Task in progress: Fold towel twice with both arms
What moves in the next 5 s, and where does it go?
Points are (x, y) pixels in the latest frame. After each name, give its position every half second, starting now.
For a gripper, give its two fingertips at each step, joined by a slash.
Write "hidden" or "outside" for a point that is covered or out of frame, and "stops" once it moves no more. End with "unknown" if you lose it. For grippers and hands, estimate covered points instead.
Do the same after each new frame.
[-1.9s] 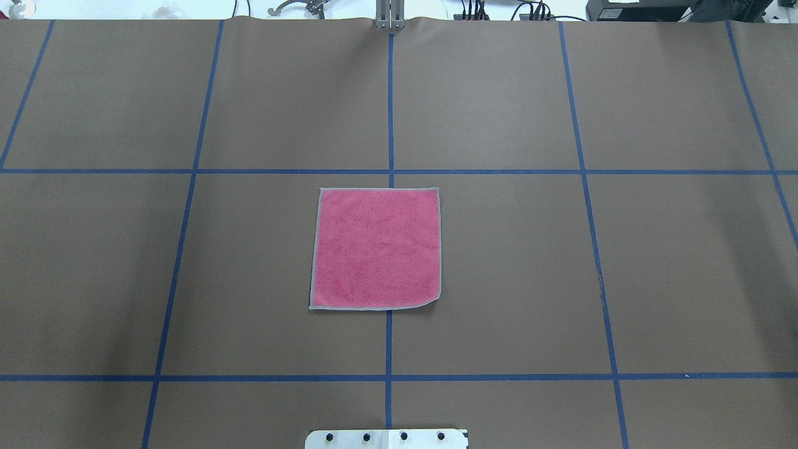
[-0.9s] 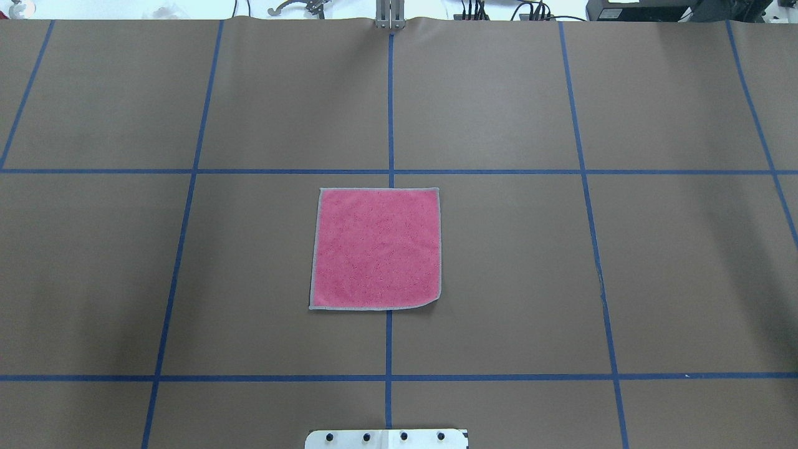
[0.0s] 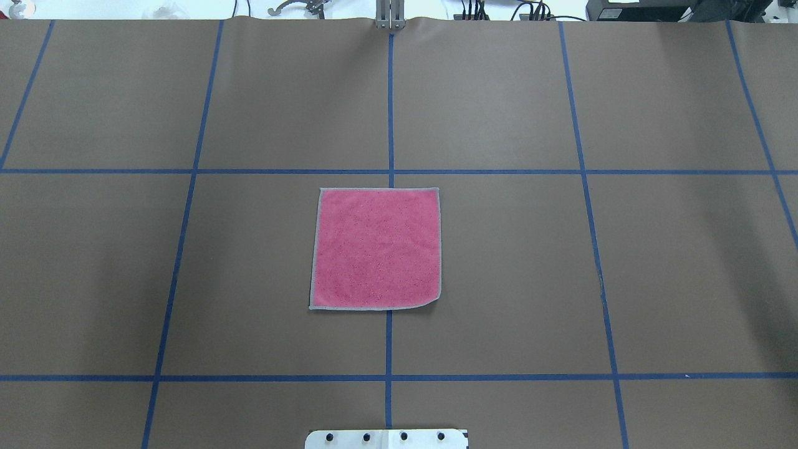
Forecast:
robot's left gripper: outside outside (48, 145)/(88, 143) (164, 187)/(204, 178) (230, 233)/(270, 220) (262, 262)/(302, 250) stops
robot's right gripper: outside outside (735, 136)/(784, 148) (646, 162)/(691, 181) (566, 204)/(606, 228) (491, 236)/(525, 266) (437, 259)/(469, 290) (423, 274)/(448, 300) (424, 288)/(442, 305) (426, 290)/(441, 306) (429, 292)/(441, 304)

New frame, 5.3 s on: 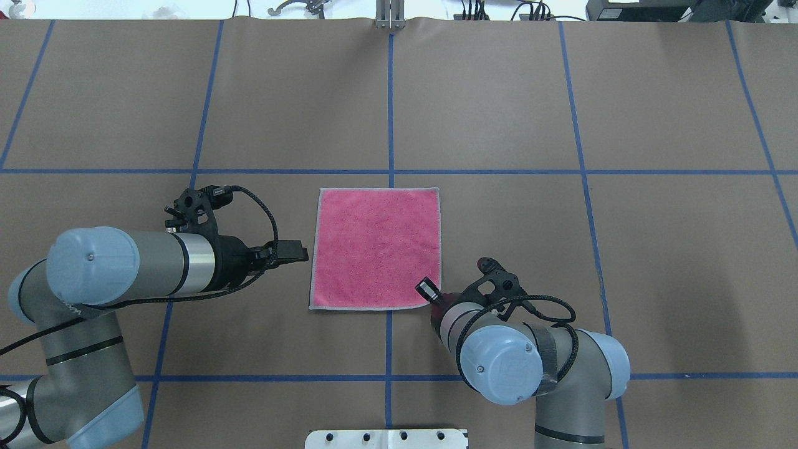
robot's left gripper: (265, 267)/(306, 255) (270, 283)/(311, 272) (290, 291)/(327, 281) (302, 290)/(335, 281) (304, 291)/(334, 284) (307, 299)/(337, 291) (310, 305)/(338, 298) (311, 307)/(339, 301) (316, 306)/(335, 302) stops

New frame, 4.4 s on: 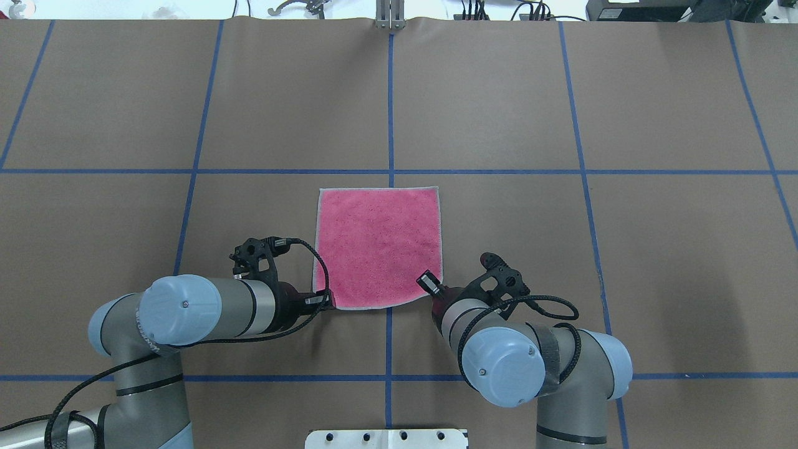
pink and gray towel: (377, 248) (377, 248) (377, 248) (377, 248) (378, 247) (379, 250) (380, 257) (380, 240) (380, 234) stops
robot's left gripper: (319, 306)/(334, 303) (318, 307)/(332, 304) (320, 306)/(329, 304) (320, 307)/(329, 305) (325, 306)/(325, 306) (323, 307)/(323, 307) (328, 308)/(328, 308) (326, 284)/(326, 284) (328, 250)/(328, 250) (327, 223)/(327, 223) (319, 217)/(320, 217)
robot's right gripper: (435, 288)/(436, 288) (436, 287)/(436, 287) (436, 287)/(436, 288) (436, 287)/(436, 287) (437, 287)/(437, 287) (443, 289)/(443, 289) (445, 290)/(445, 291) (452, 250)/(452, 250) (450, 224)/(450, 225) (445, 210)/(445, 210) (440, 205)/(440, 205)

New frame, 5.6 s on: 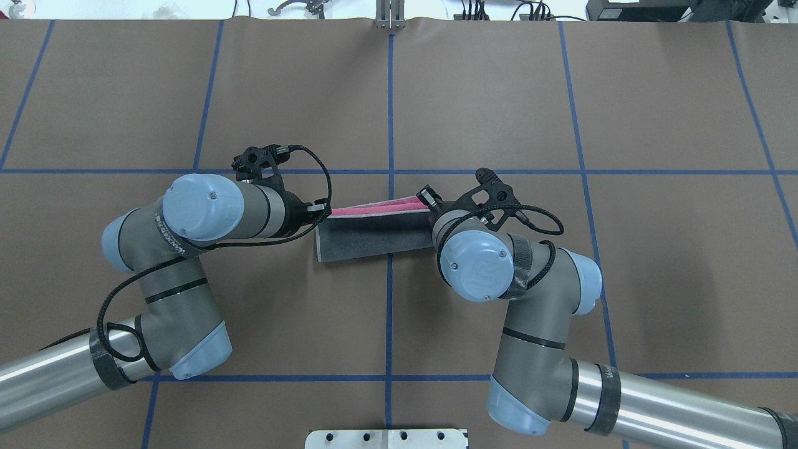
robot's left gripper: (318, 218)/(319, 218) (320, 218)/(320, 218) (319, 217)/(323, 215) (298, 212)/(337, 202) (291, 218)/(332, 209) (290, 233)/(329, 214) (302, 254)/(335, 230) (311, 267)/(338, 247) (317, 264)/(332, 253) stops
robot's right gripper: (440, 206)/(440, 206) (438, 203)/(438, 203) (435, 195)/(439, 199) (427, 163)/(461, 192) (451, 143)/(495, 161) (502, 119)/(549, 128) (536, 111)/(584, 116) stops

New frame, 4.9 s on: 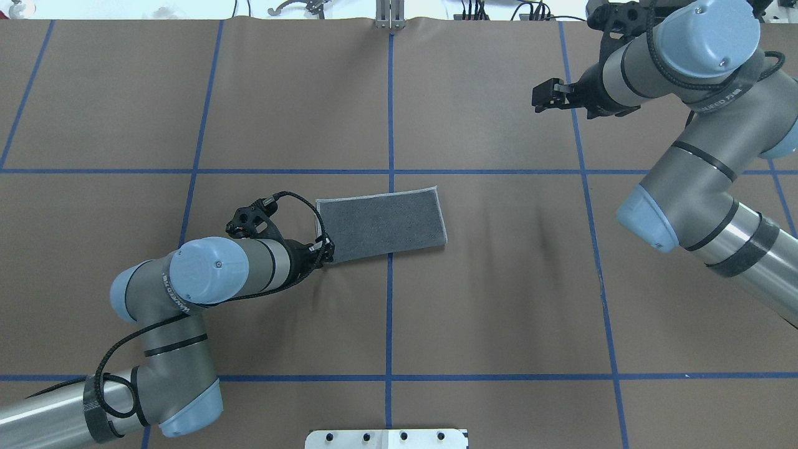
pink and gray towel: (382, 224) (381, 225) (374, 228) (353, 237) (343, 243) (346, 245) (357, 244) (369, 242) (381, 240) (387, 238) (389, 232)
robot's left gripper: (319, 263)/(331, 255) (322, 261)/(328, 257) (326, 258)/(327, 257) (311, 261)/(312, 260) (275, 270)/(276, 270) (298, 266)/(298, 266) (326, 260)/(327, 260) (357, 253)/(358, 253) (391, 244)/(391, 244) (400, 240)/(401, 240) (401, 229)/(402, 228)
robot's right gripper: (538, 108)/(586, 114) (538, 108)/(586, 114) (539, 108)/(587, 114) (548, 106)/(596, 113) (557, 108)/(604, 114) stops

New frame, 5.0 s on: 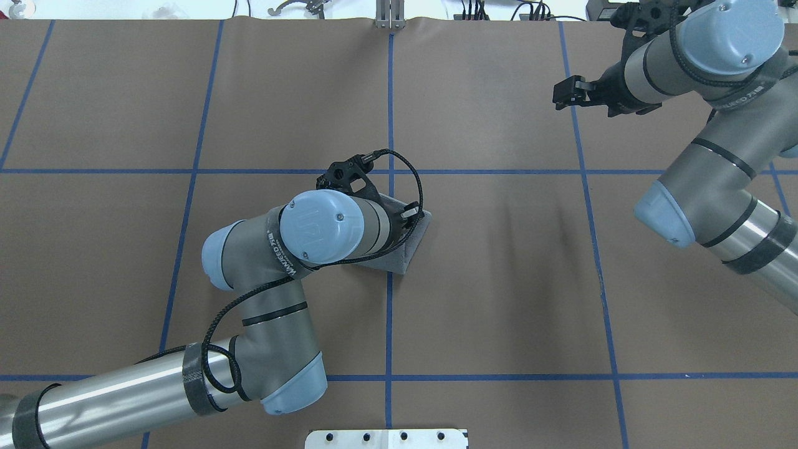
robot's left gripper: (401, 228)/(402, 228) (408, 215)/(409, 215) (416, 212)/(417, 212) (421, 211)/(421, 211) (414, 215)/(429, 207) (391, 208)/(434, 189) (320, 178)/(372, 174) (144, 135)/(201, 149) outside outside outside
robot's right gripper: (559, 105)/(607, 112) (558, 106)/(606, 112) (558, 106)/(606, 112) (559, 105)/(606, 112) (559, 106)/(606, 112) (563, 104)/(611, 110) (635, 98)/(684, 97) outside outside outside outside

